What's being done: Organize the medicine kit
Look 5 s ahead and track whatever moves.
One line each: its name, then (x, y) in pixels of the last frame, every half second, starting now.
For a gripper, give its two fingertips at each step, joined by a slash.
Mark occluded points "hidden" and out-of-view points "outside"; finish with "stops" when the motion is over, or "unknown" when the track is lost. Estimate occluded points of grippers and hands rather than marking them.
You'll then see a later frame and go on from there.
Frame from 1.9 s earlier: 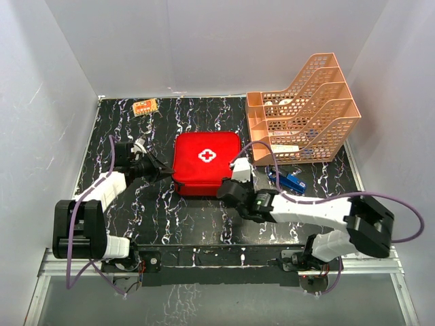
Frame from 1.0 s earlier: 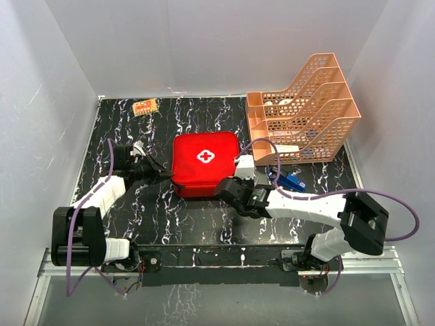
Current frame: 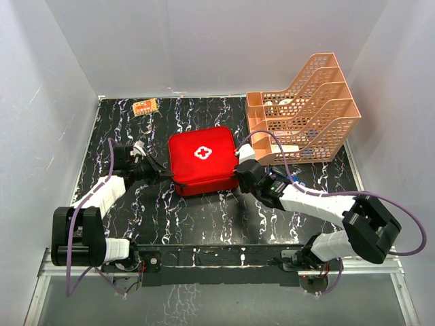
red first aid case: (203, 161) (203, 161) (203, 161) (198, 160) (193, 159) (189, 158) (190, 157) (190, 155) (188, 153) (186, 154) (182, 156)
left gripper: (174, 173)/(173, 175) (174, 173)/(173, 175) (173, 172)/(168, 179) (170, 171)/(166, 177) (167, 170)/(163, 176) (164, 170)/(161, 174) (164, 170)/(162, 173) (166, 170)/(163, 173) (166, 170)/(162, 174) (167, 166)/(156, 179) (171, 171)/(157, 184)
right gripper: (235, 172)/(237, 170) (231, 174)/(234, 172) (231, 175)/(234, 173) (220, 179)/(223, 177) (209, 184)/(212, 182) (199, 189)/(201, 187) (201, 187)/(204, 185) (209, 182)/(212, 180) (215, 176)/(218, 174) (207, 179)/(210, 177) (193, 185)/(195, 183)

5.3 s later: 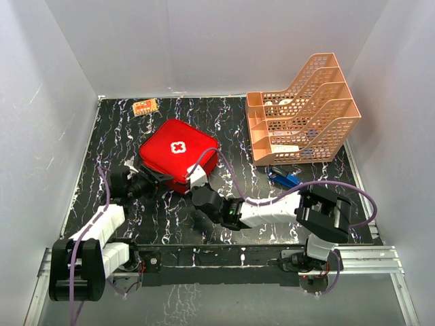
red first aid case: (179, 156) (180, 154) (181, 153) (182, 154) (198, 155) (198, 156) (198, 156) (203, 155) (204, 154) (197, 153) (194, 153)
left gripper: (174, 177)/(162, 187) (173, 176)/(166, 183) (173, 175)/(170, 179) (173, 175)/(170, 178) (171, 163)/(165, 169) (176, 172)/(165, 181) (184, 178)/(178, 185) (183, 176)/(181, 179) (181, 174)/(179, 177) (165, 164)/(163, 167) (164, 166)/(152, 181)
right gripper: (188, 187)/(191, 185) (194, 185)/(197, 183) (200, 183)/(203, 181) (209, 172)/(212, 170) (211, 184)/(214, 182) (210, 187)/(212, 185) (210, 187)/(213, 185) (217, 187)/(221, 187) (234, 177)/(238, 176) (220, 180)/(223, 178) (212, 181)/(215, 179)

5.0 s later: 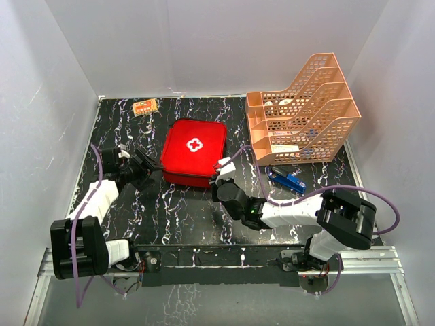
left gripper: (164, 166)/(152, 181) (173, 170)/(163, 183) (174, 171)/(169, 178) (172, 170)/(170, 173) (171, 169)/(169, 172) (171, 169)/(169, 172) (171, 168)/(168, 172) (176, 162)/(166, 176) (174, 167)/(169, 173) (174, 170)/(171, 173) (175, 164)/(166, 174)
right gripper: (212, 181)/(215, 179) (215, 181)/(218, 180) (219, 182)/(222, 181) (226, 182)/(231, 180) (218, 182)/(224, 180) (202, 181)/(208, 179) (205, 182)/(208, 181) (203, 182)/(207, 181) (204, 185)/(208, 183) (211, 183)/(214, 181) (213, 179)/(216, 177)

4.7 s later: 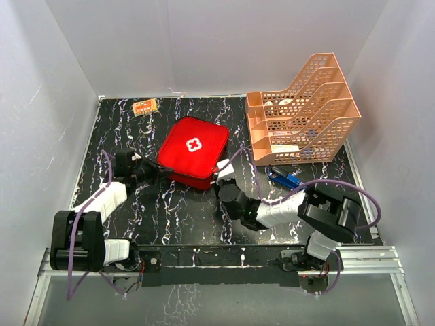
red first aid case: (194, 153) (194, 153) (186, 153) (183, 151) (185, 153) (189, 155) (192, 157) stops
left gripper: (174, 170)/(171, 173) (175, 161)/(163, 175) (174, 163)/(160, 178) (172, 170)/(166, 176) (168, 168)/(164, 172) (164, 164)/(160, 168) (160, 160)/(157, 164) (160, 165)/(158, 168) stops
right gripper: (214, 181)/(217, 179) (212, 178)/(216, 176) (194, 181)/(197, 179) (186, 183)/(190, 181) (191, 184)/(194, 182) (197, 184)/(201, 182) (202, 185)/(206, 183) (202, 188)/(206, 186) (215, 192)/(220, 190) (204, 189)/(209, 187) (193, 185)/(197, 183)

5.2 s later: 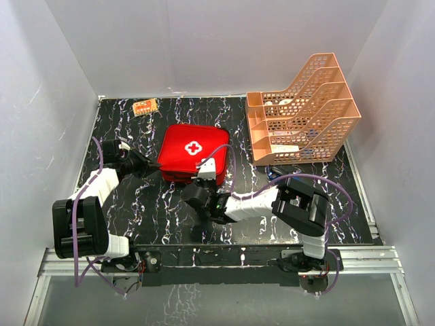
red first aid case: (194, 155) (195, 155) (197, 156) (192, 153) (186, 150) (187, 151) (189, 153) (189, 154) (189, 154) (179, 154) (178, 153)
left gripper: (162, 164)/(160, 167) (163, 164)/(161, 167) (164, 164)/(162, 166) (166, 161)/(157, 168) (168, 158)/(153, 168) (169, 160)/(164, 164) (171, 163)/(167, 167) (172, 165)/(168, 168) (169, 158)/(158, 172) (173, 166)/(156, 179) (171, 174)/(165, 178)
right gripper: (188, 184)/(193, 182) (200, 183)/(204, 181) (216, 182)/(220, 180) (205, 180)/(209, 178) (190, 179)/(194, 177) (194, 182)/(197, 180) (204, 185)/(208, 183) (208, 183)/(212, 181) (206, 181)/(209, 179) (183, 184)/(186, 182) (184, 185)/(187, 183)

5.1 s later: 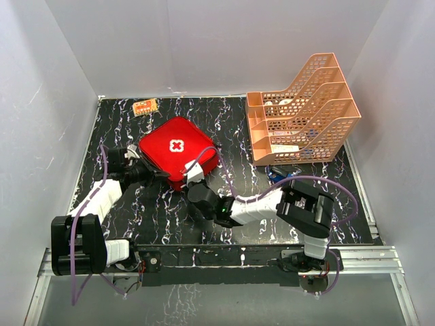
red first aid case: (178, 153) (180, 155) (183, 156) (185, 158) (186, 159) (186, 160) (185, 160) (184, 160) (184, 160) (187, 161) (194, 161)
left gripper: (171, 175)/(167, 177) (171, 176)/(167, 179) (170, 173)/(162, 179) (169, 173)/(162, 180) (170, 177)/(166, 181) (170, 178)/(165, 182) (170, 178)/(160, 184) (168, 171)/(153, 180) (164, 141)/(145, 152) (166, 143)/(148, 150) (165, 151)/(152, 158)
right gripper: (184, 185)/(188, 183) (204, 175)/(207, 173) (213, 173)/(217, 171) (216, 175)/(220, 173) (217, 177)/(221, 175) (225, 172)/(228, 168) (231, 168)/(233, 158) (233, 166)/(236, 150) (221, 171)/(228, 154) (219, 177)/(226, 158) (228, 175)/(234, 156)

